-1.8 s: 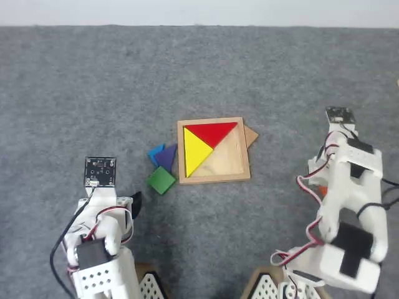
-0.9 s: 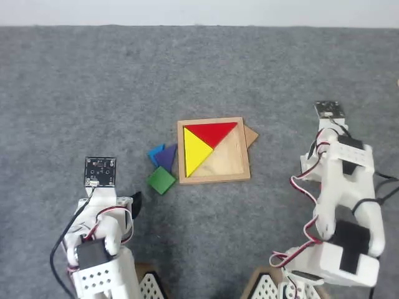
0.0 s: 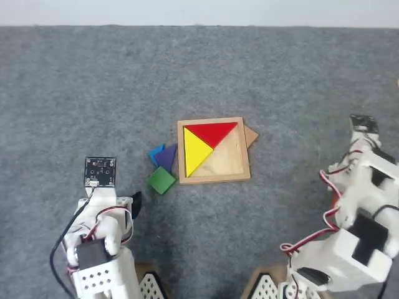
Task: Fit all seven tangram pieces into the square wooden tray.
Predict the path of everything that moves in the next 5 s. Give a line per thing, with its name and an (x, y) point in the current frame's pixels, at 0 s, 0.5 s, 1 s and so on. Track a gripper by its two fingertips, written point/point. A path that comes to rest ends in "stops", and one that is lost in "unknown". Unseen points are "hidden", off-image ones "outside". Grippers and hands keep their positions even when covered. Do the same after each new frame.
orange parallelogram: (341, 196) (352, 199) hidden hidden (353, 202) hidden hidden (318, 174) (248, 148) (244, 146) (240, 144)
right gripper: (337, 187)/(350, 191) (351, 189)/(366, 196) (344, 191)/(361, 198) (340, 194)/(358, 200) (345, 197)/(361, 204) (348, 199)/(362, 205) (352, 198)/(364, 204) (313, 169)/(326, 173) (241, 147)/(255, 144) (237, 145)/(251, 142) (233, 143)/(247, 140)

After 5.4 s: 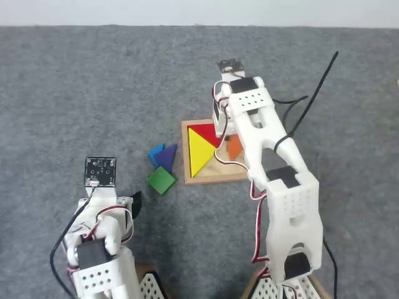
left gripper: (107, 194)/(140, 192) (107, 194)/(140, 192) (107, 194)/(140, 192) (107, 194)/(140, 192) (107, 194)/(140, 192) (107, 194)/(140, 192) (107, 194)/(140, 192) (107, 194)/(140, 192) (114, 193)/(147, 193) (125, 186)/(157, 192) (124, 178)/(155, 187)
right gripper: (229, 141)/(243, 138) (229, 141)/(244, 137) (227, 146)/(242, 141) (226, 149)/(241, 143) (230, 146)/(245, 140) (232, 143)/(246, 138) (231, 141)/(247, 136) (242, 144)/(258, 140) (282, 172)/(300, 171) (297, 195)/(314, 195) (289, 188)/(307, 188)

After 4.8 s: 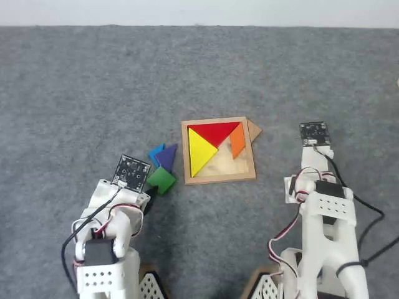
small tan triangle: (253, 131) (253, 131) (253, 131) (255, 132) (263, 137) (264, 142) (265, 142) hidden hidden (224, 160) (223, 160)
left gripper: (127, 177)/(157, 186) (121, 181)/(152, 187) (117, 184)/(148, 188) stops
right gripper: (296, 196)/(314, 196) (279, 177)/(297, 175) (261, 156)/(280, 152) (249, 135)/(267, 131) (257, 137)/(273, 134) (258, 140)/(271, 139) (258, 138)/(271, 138) (247, 139)/(255, 135) (227, 152)/(226, 140) (226, 156)/(227, 145) (233, 162)/(241, 152)

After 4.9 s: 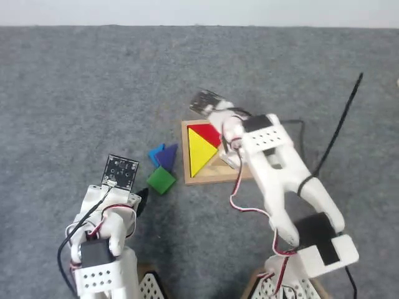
square wooden tray: (218, 151) (216, 150) (214, 150) (214, 150) (214, 150) (214, 150) (214, 150) (213, 146) (212, 140) stops
large red triangle: (215, 133) (213, 132) (211, 132) (211, 132) (211, 132) (211, 132) (211, 132) (211, 128) (211, 123) stops
large yellow triangle: (200, 151) (198, 151) (196, 151) (196, 151) (196, 151) (196, 151) (196, 151) (195, 145) (195, 139) stops
right gripper: (234, 162)/(241, 152) (230, 164)/(238, 154) (226, 166)/(234, 156) (224, 159)/(233, 151) (223, 156)/(234, 149) (209, 167)/(219, 159) (214, 171)/(224, 163) (215, 160)/(225, 152) (215, 152)/(226, 144) (217, 149)/(228, 142) (214, 159)/(224, 151)

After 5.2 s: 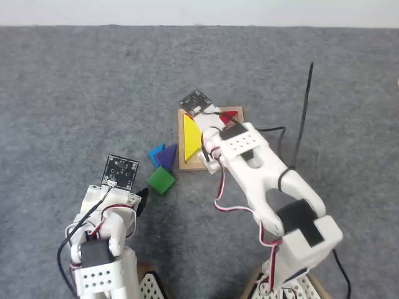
right gripper: (212, 164)/(221, 156) (220, 153)/(231, 146) (225, 140)/(235, 134) (214, 156)/(224, 148) (206, 163)/(216, 152) (206, 158)/(216, 148) (211, 157)/(215, 145) (220, 151)/(217, 139) (223, 145)/(218, 133) (220, 144)/(219, 132) (218, 145)/(220, 133)

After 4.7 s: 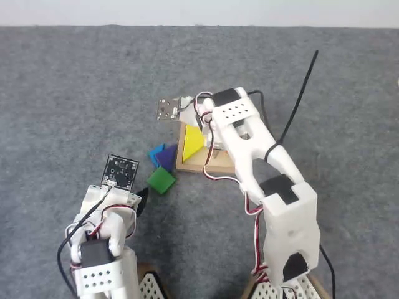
square wooden tray: (212, 141) (212, 141) (212, 141) (212, 141) (223, 134) (224, 130) stops
large red triangle: (213, 125) (213, 125) (213, 125) (213, 125) (223, 117) (226, 113) stops
large yellow triangle: (195, 139) (195, 139) (195, 139) (195, 139) (206, 132) (208, 128) stops
orange parallelogram: (234, 135) (234, 135) (234, 135) (234, 135) hidden hidden hidden hidden hidden (246, 123) (246, 123)
small tan triangle: (216, 146) (217, 146) (217, 146) hidden hidden (231, 133) stops
purple triangle: (166, 157) (166, 157) (166, 157) (166, 157) (166, 157) (166, 157) (167, 157) (167, 157) (167, 157) (171, 153) (174, 145)
left gripper: (117, 184)/(148, 188) (117, 184)/(148, 188) (117, 184)/(148, 188) (117, 184)/(148, 188) (117, 184)/(148, 188) (115, 182)/(146, 186) (110, 176)/(139, 180) (124, 175)/(150, 184) (139, 174)/(161, 188) (150, 169)/(168, 184) (153, 155)/(168, 167)
right gripper: (218, 145)/(219, 133) (218, 145)/(220, 133) (218, 145)/(221, 133) (211, 149)/(219, 138) (221, 140)/(231, 130) (228, 131)/(240, 122) (250, 145)/(264, 137) (267, 167)/(282, 161) (283, 188)/(299, 184) (296, 206)/(313, 202) (296, 206)/(313, 202)

